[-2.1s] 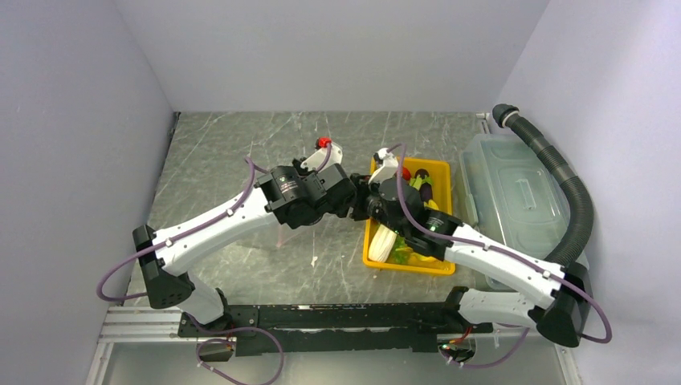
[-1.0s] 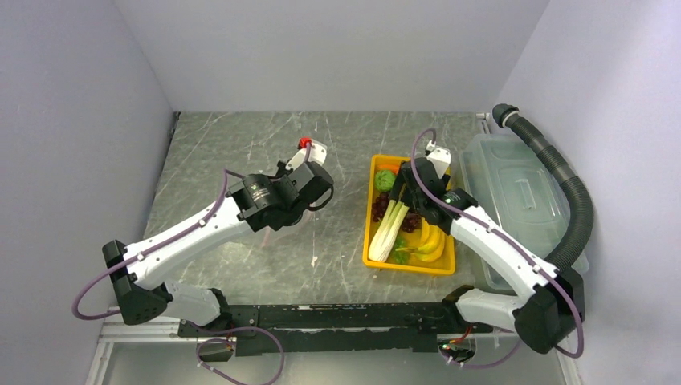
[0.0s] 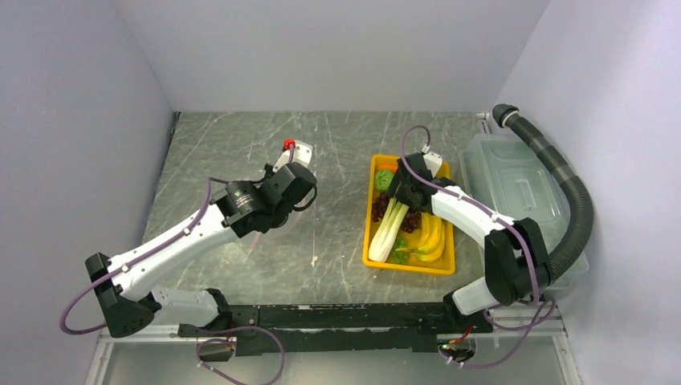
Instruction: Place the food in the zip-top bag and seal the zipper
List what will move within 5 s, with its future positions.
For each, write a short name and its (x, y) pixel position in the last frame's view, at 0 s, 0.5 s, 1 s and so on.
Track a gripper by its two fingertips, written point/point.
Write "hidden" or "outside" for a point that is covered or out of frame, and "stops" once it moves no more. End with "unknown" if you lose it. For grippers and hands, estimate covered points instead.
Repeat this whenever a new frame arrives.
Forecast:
celery stalk: (393, 219) (393, 219) (396, 213) (404, 198) (389, 186) (365, 176) (349, 163) (336, 161) (326, 181) (325, 201) (325, 211)
clear zip-top bag: (268, 218) (268, 218) (268, 218) (267, 218) (269, 218) (276, 215) (281, 215) (285, 215) (288, 216) stops
robot's left gripper: (276, 188)/(276, 188) (276, 189)/(276, 189) (276, 189)/(276, 189) (276, 189)/(276, 189) (278, 190)/(278, 190) (284, 184)/(284, 184) (292, 187)/(292, 187) (300, 186)/(300, 186) (303, 186)/(303, 186) (301, 180)/(301, 180) (297, 174)/(297, 174)
robot's right gripper: (394, 192)/(414, 202) (398, 194)/(405, 197) (404, 185)/(406, 187) (414, 169)/(416, 170) (395, 155)/(397, 156) (373, 145)/(375, 147) (360, 128)/(362, 130) (339, 130)/(341, 132) (334, 157)/(336, 159) (332, 177)/(336, 179) (341, 196)/(352, 199)

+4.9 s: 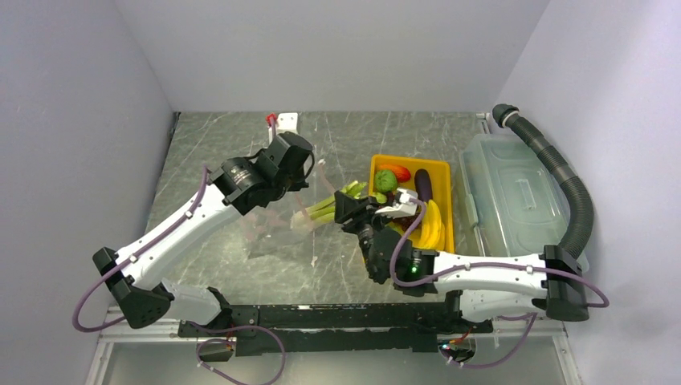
celery stalk: (331, 208) (306, 218) (300, 223) (302, 226) (308, 225) (313, 222) (295, 240) (298, 255) (301, 248) (304, 240) (304, 236)
clear zip-top bag: (291, 214) (291, 209) (293, 208) (294, 210) (300, 207) (309, 191) (297, 217) (301, 235) (303, 229) (304, 218) (304, 215)
robot's left gripper: (298, 174)/(298, 174) (295, 173)/(295, 173) (300, 178)/(300, 178) (303, 181)/(303, 181) (299, 184)/(299, 184) (297, 179)/(297, 179) (295, 189)/(295, 189) (312, 200)/(312, 200) (309, 188)/(309, 188) (308, 180)/(308, 180) (306, 175)/(306, 175)
robot's right gripper: (338, 191)/(348, 194) (352, 202)/(366, 204) (340, 191)/(359, 188) (320, 198)/(338, 193) (324, 180)/(324, 180) (320, 144)/(320, 144) (323, 177)/(323, 177) (332, 205)/(332, 204) (334, 210)/(339, 207) (353, 199)/(367, 194) (346, 230)/(357, 222)

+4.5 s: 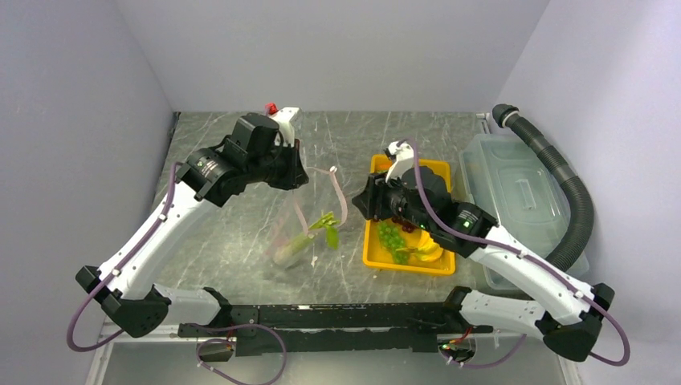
celery stalk: (304, 239) (303, 236) (303, 233) (301, 232) (298, 233) (295, 234) (295, 234) (297, 236) (299, 234) (299, 226) (299, 218)
clear zip-top bag: (304, 217) (304, 215) (303, 213) (302, 212) (301, 213) (299, 214) (299, 214) (300, 215) (300, 211) (299, 202) (299, 194)
robot's left gripper: (307, 179)/(307, 179) (306, 175)/(306, 175) (303, 174)/(303, 174) (303, 174)/(303, 174) (301, 180)/(301, 180) (303, 188)/(303, 188) (306, 189)/(306, 189) (309, 188)/(309, 188) (309, 187)/(309, 187) (302, 181)/(302, 181) (286, 165)/(286, 165)
robot's right gripper: (354, 199)/(368, 195) (344, 233)/(356, 225) (326, 242)/(334, 233) (321, 242)/(322, 241) (320, 236)/(320, 236) (315, 218)/(315, 218) (309, 228)/(314, 225) (309, 218)/(318, 214) (311, 215)/(320, 210) (346, 200)/(362, 194) (375, 190)/(393, 187)

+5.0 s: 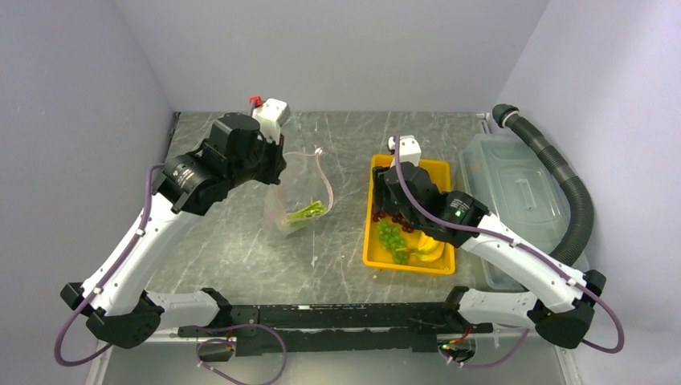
celery stalk: (300, 217) (294, 220) (288, 222) (285, 223) (284, 222) (284, 222) (284, 222) (284, 221) (282, 220) (281, 216) (281, 213)
clear zip-top bag: (299, 194) (293, 200) (287, 207) (284, 209) (283, 208) (283, 208) (283, 208) (282, 208) (280, 207) stops
round green vegetable: hidden hidden (385, 181) (385, 181) (387, 179) (387, 173) (356, 185) (324, 208) (298, 209) (286, 203) (281, 203)
robot's left gripper: (285, 164)/(285, 164) (288, 172)/(288, 172) (283, 181)/(283, 181) stops
robot's right gripper: (376, 190)/(395, 186) (382, 180)/(406, 179) (378, 182)/(403, 183) (378, 178)/(400, 181) (380, 180)/(398, 183) (386, 163)/(405, 165) (356, 177)/(373, 171) (321, 213)/(334, 199) (287, 222)/(302, 205) (287, 206)/(305, 193) (287, 197)/(310, 184)

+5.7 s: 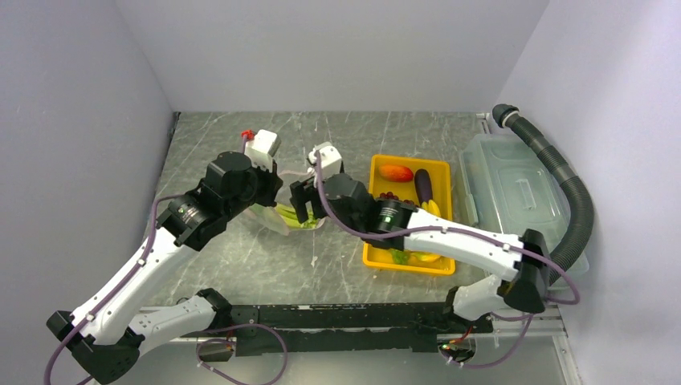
orange-red mango: (396, 172) (396, 172) (396, 172) (396, 172) (398, 173) (398, 174) (397, 175) (393, 176) (391, 172) (384, 162) (363, 172)
robot's right gripper: (292, 198)/(319, 184) (335, 188)/(363, 178) (387, 173)/(416, 171) (396, 177)/(423, 174) (389, 171)/(415, 167) (388, 170)/(414, 166) (383, 176)/(407, 172) (384, 187)/(403, 183) (389, 182)/(404, 179) (386, 169)/(403, 165) (369, 182)/(385, 174)

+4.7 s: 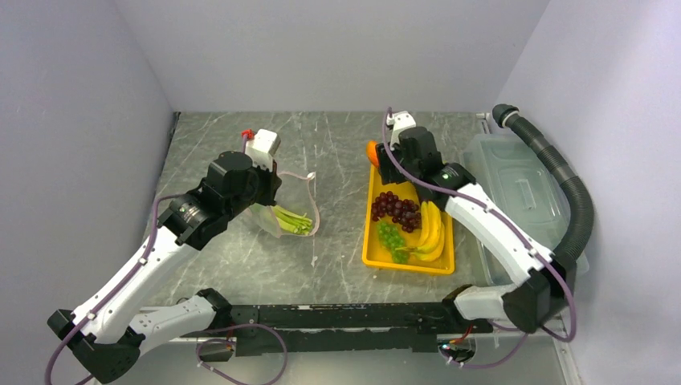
orange-red mango: (379, 157) (351, 182) (317, 201) (293, 198) (285, 192) (266, 201) stops
robot's right gripper: (381, 169)/(398, 164) (357, 196)/(371, 186) (328, 222)/(340, 209) (300, 210)/(315, 199) (295, 203)/(311, 194) (287, 198)/(312, 186) (327, 180)/(353, 172) (393, 165)/(419, 165) (416, 178)/(441, 181) (414, 190)/(438, 193) (415, 194)/(433, 196)

